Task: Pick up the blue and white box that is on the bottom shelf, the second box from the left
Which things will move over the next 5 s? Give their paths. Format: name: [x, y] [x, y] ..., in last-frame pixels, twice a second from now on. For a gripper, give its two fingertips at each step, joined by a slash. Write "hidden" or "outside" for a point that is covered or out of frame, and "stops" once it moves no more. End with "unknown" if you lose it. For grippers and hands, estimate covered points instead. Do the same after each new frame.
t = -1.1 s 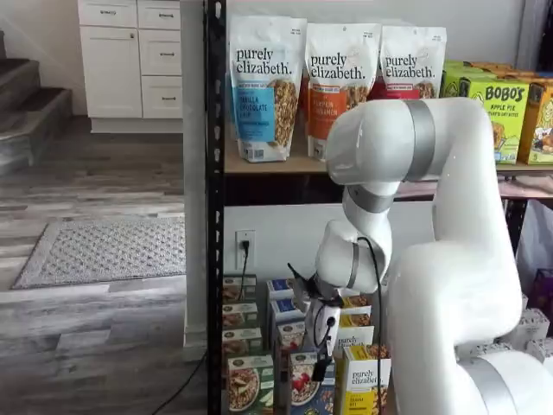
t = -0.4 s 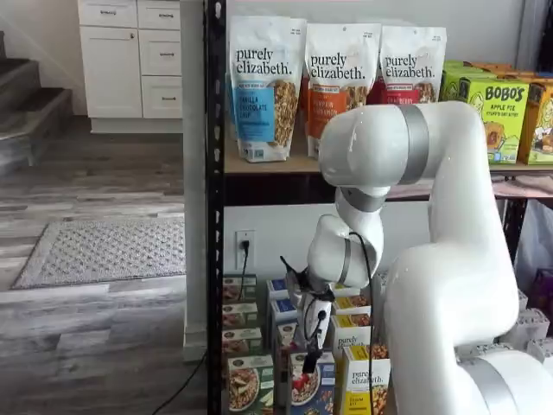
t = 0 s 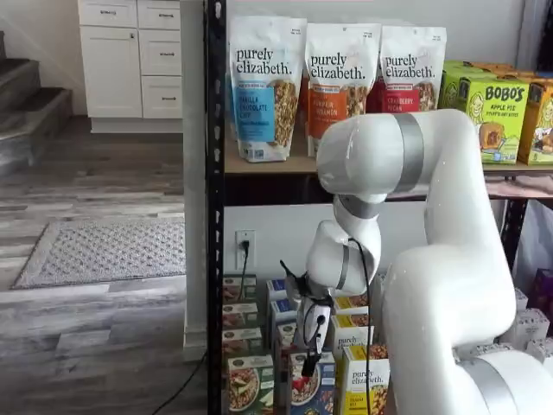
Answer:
gripper: [307, 376]/[310, 367] [307, 376]/[311, 367] [309, 376]/[312, 367] [310, 378]/[313, 368] [311, 382]/[315, 373] [314, 387]/[316, 377] [313, 389]/[316, 378] [314, 388]/[316, 378] [312, 386]/[315, 376] [311, 388]/[314, 378] [311, 394]/[315, 383]

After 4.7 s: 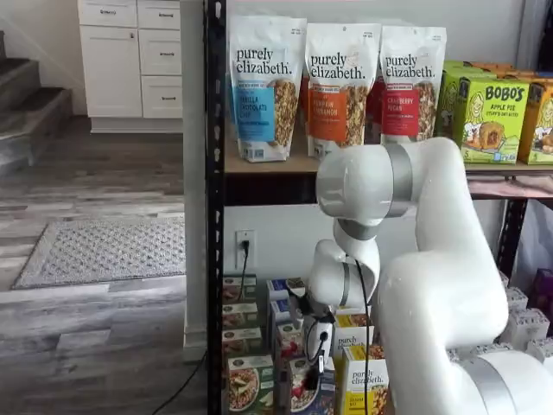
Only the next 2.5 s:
blue and white box: [311, 391] [314, 396] [319, 402] [322, 403] [325, 391] [327, 382]
gripper: [310, 390]/[314, 380] [312, 396]/[315, 386] [317, 403]/[321, 392] [321, 404]/[324, 393] [323, 392]/[326, 382] [325, 382]/[328, 372]

